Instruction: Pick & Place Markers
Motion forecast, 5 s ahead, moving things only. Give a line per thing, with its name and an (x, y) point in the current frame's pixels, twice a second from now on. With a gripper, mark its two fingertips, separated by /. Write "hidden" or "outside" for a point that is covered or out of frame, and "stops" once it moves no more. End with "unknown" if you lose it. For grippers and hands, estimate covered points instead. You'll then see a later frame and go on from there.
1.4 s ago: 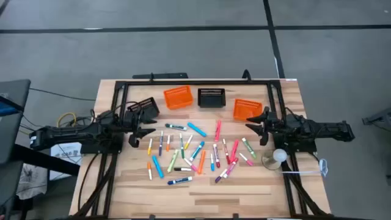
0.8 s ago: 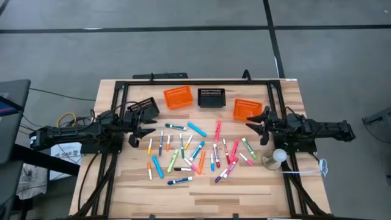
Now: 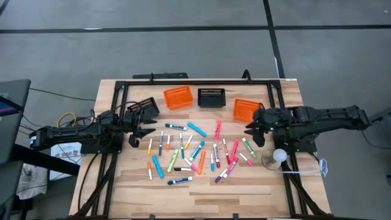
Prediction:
light green dry-erase marker: (249, 148) (249, 148) (249, 148) (249, 148) (249, 148) (249, 148) (250, 145) hidden (221, 124) (185, 128) (164, 129)
robot's right gripper: (245, 133)/(246, 130) (250, 144)/(252, 141) (250, 146)/(253, 142) (248, 147)/(253, 141) (246, 147)/(251, 141) (248, 149)/(253, 143) (249, 144)/(250, 143) (245, 142)/(246, 141) (217, 122)/(217, 121) (181, 127)/(181, 126) (161, 129)/(161, 128)

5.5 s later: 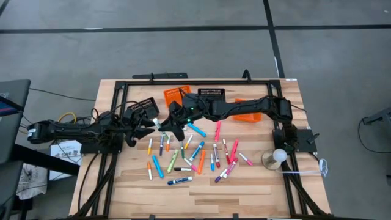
light green dry-erase marker: (161, 129) (161, 129) (161, 129) (161, 127) (161, 122) (163, 119) (162, 117) (154, 114) (145, 110) stops
robot's left gripper: (158, 124)/(155, 130) (160, 123)/(157, 129) (161, 122)/(159, 128) (161, 123)/(160, 125) (161, 119)/(160, 121) (161, 113)/(161, 115) (162, 110)/(163, 113) (152, 109)/(153, 112) (152, 105)/(153, 107) (146, 104)/(148, 107) (147, 106)/(148, 109)
robot's right gripper: (159, 129)/(159, 128) (158, 130)/(158, 128) (158, 129)/(158, 128) (158, 129)/(158, 127) (161, 133)/(161, 131) (180, 136)/(179, 135) (199, 126)/(198, 123) (203, 111)/(203, 108) (215, 114)/(215, 112) (217, 118)/(217, 116) (216, 118)/(217, 115)

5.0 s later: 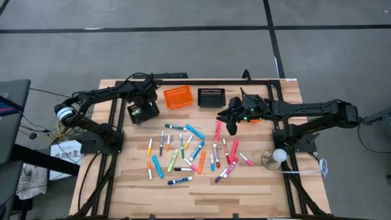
robot's left gripper: (147, 106)/(148, 109) (148, 102)/(150, 107) (154, 105)/(156, 110) (163, 119)/(164, 124) (163, 127)/(164, 133) stops
robot's right gripper: (216, 118)/(217, 115) (217, 118)/(217, 115) (217, 118)/(218, 115) (217, 121)/(217, 118) (225, 150)/(225, 147) (232, 169)/(231, 165) (233, 169)/(231, 166) (233, 169)/(231, 166) (232, 168)/(231, 165) stops

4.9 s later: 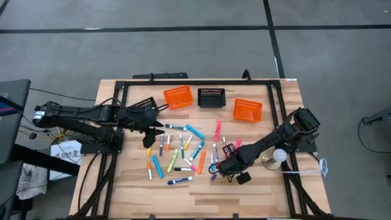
pink dry-erase marker: hidden hidden (183, 141) (174, 125) (170, 119) stops
robot's left gripper: (164, 126)/(165, 132) (164, 126)/(165, 132) (163, 124)/(164, 130) (158, 118)/(158, 124) (165, 115)/(164, 122) (172, 114)/(172, 121) (171, 109)/(171, 116) (172, 111)/(171, 118) stops
robot's right gripper: (233, 167)/(232, 165) (228, 166)/(227, 164) (197, 152)/(197, 150) (172, 125)/(171, 124) (170, 124)/(170, 122) (170, 125)/(169, 123) (170, 126)/(169, 124) (170, 126)/(169, 124) (169, 124)/(169, 122) (170, 124)/(169, 122) (173, 128)/(172, 125)

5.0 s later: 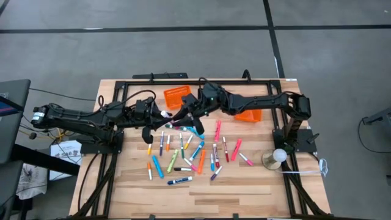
pink dry-erase marker: (169, 119) (170, 119) (169, 115) (161, 108) (144, 103) hidden hidden (142, 107) stops
robot's left gripper: (172, 113)/(172, 116) (172, 112)/(172, 115) (171, 111)/(171, 114) (161, 103)/(162, 106) (152, 98)/(154, 100) (145, 101)/(147, 103) (144, 104)/(145, 107) (145, 106)/(146, 109) (144, 105)/(147, 110) (150, 105)/(152, 110) (154, 118)/(155, 124)
robot's right gripper: (173, 128)/(172, 125) (175, 130)/(172, 126) (181, 122)/(179, 118) (183, 119)/(181, 115) (185, 119)/(183, 115) (186, 120)/(185, 117) (187, 121)/(186, 117) (187, 121)/(185, 117) (187, 121)/(186, 118) (195, 129)/(193, 126) (197, 141)/(195, 138)

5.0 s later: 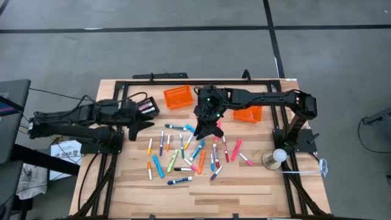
dark red dry-erase marker: (216, 156) (216, 156) (216, 156) (216, 156) (216, 156) (217, 155) (219, 153) (218, 152) (215, 150) (213, 149) (199, 132)
robot's right gripper: (197, 141)/(195, 138) (214, 146)/(214, 142) (217, 154)/(220, 151) (212, 145)/(216, 144) (214, 153)/(218, 152) (216, 153)/(220, 152) (215, 152)/(219, 151) (215, 152)/(219, 151) (216, 152)/(218, 151) (213, 150)/(215, 150) (195, 127)/(196, 127)

